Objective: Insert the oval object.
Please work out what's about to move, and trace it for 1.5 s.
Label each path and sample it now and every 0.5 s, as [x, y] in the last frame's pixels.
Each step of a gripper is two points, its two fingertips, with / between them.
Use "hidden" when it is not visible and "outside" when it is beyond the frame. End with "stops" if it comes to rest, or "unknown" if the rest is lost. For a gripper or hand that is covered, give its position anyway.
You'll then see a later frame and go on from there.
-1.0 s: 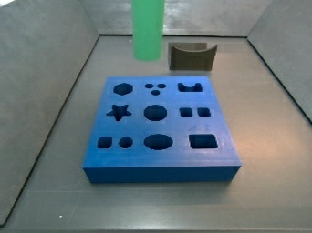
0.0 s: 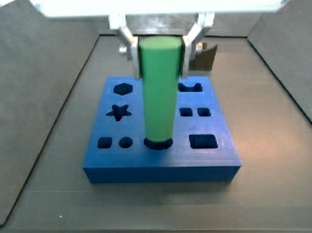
green oval peg: [160, 87] [160, 100] [160, 96] [156, 106]
gripper: [176, 73]/[143, 74] [176, 87]/[143, 87] [175, 83]/[144, 82] [170, 96]/[141, 94]

